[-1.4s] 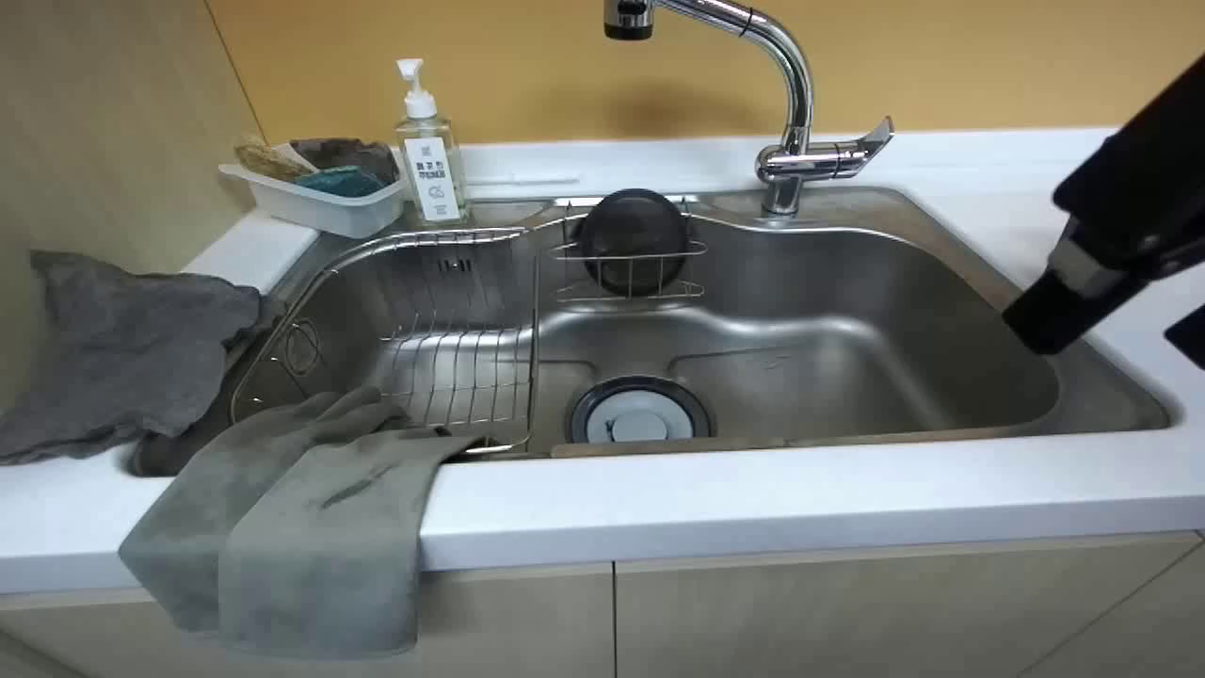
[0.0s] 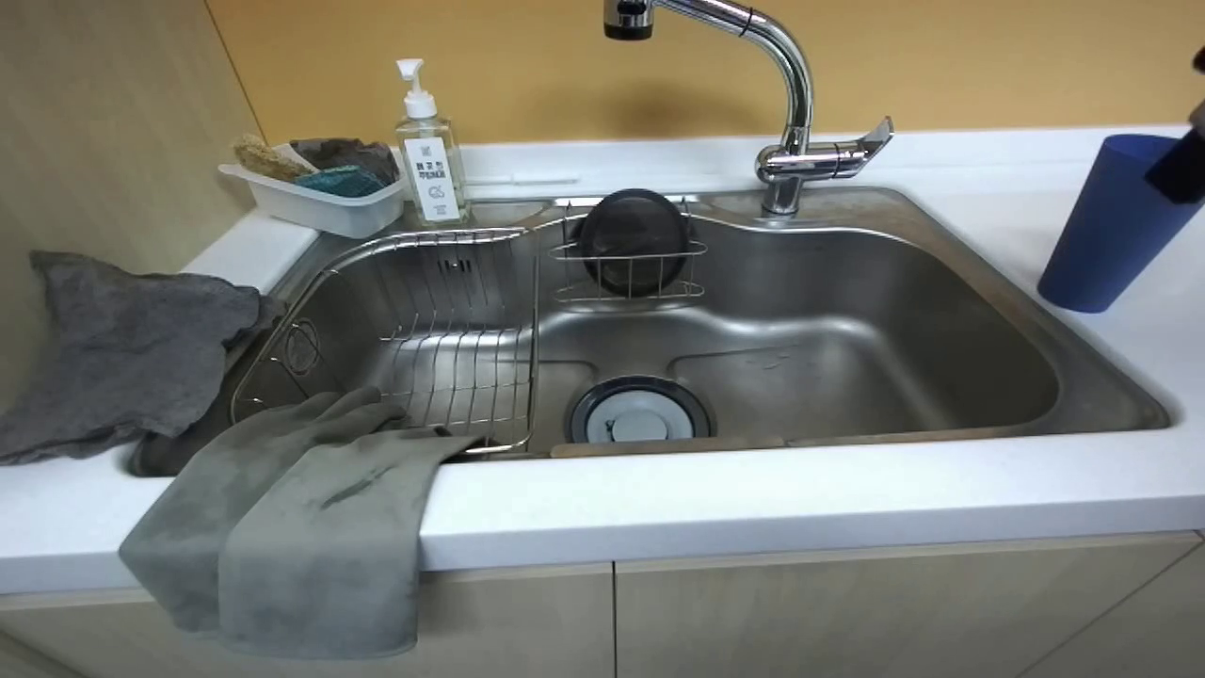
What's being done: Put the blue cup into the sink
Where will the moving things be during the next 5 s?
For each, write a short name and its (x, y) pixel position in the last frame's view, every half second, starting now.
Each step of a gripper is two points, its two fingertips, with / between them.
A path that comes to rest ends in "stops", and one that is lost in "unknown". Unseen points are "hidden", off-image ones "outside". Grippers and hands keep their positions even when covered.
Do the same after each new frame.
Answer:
blue cup: (1122, 220) (1122, 220) (1122, 220) (1122, 220) (1122, 220) (1122, 220) (1122, 220) (1122, 220) (1114, 219) (1057, 224) (975, 258)
robot gripper: (1167, 190)/(1203, 198) (1182, 145)/(1203, 149) (1199, 132)/(1203, 133) (1174, 114)/(1203, 113) (1131, 110)/(1203, 107) (1093, 122)/(1197, 117) (1078, 147)/(1173, 140) (1093, 174)/(1154, 164) (1100, 185)/(1114, 180) (1038, 186)/(1050, 179) (946, 227)/(957, 220)

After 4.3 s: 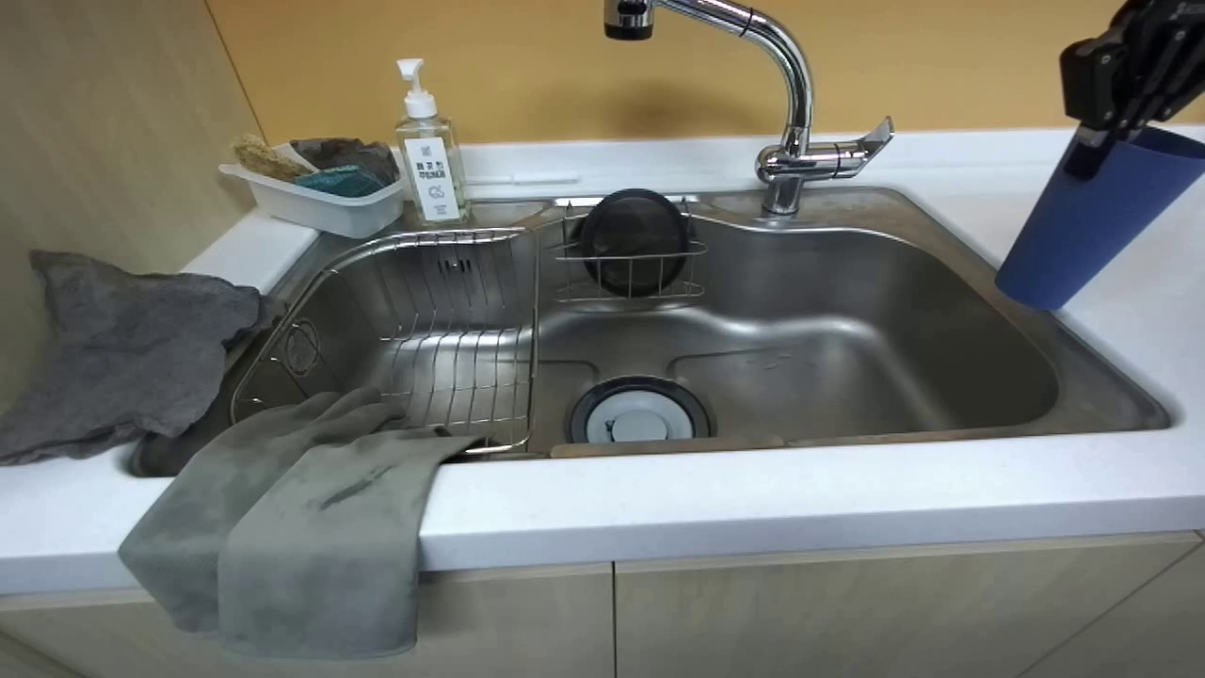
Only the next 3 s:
blue cup: (1092, 215) (986, 243) (963, 293) (947, 344) (938, 362) (931, 373) (923, 383)
robot gripper: (1077, 173)/(1090, 168) (959, 210)/(970, 203) (934, 264)/(944, 256) (915, 319)/(925, 311) (906, 340)/(915, 333) (899, 354)/(908, 346) (892, 367)/(901, 360)

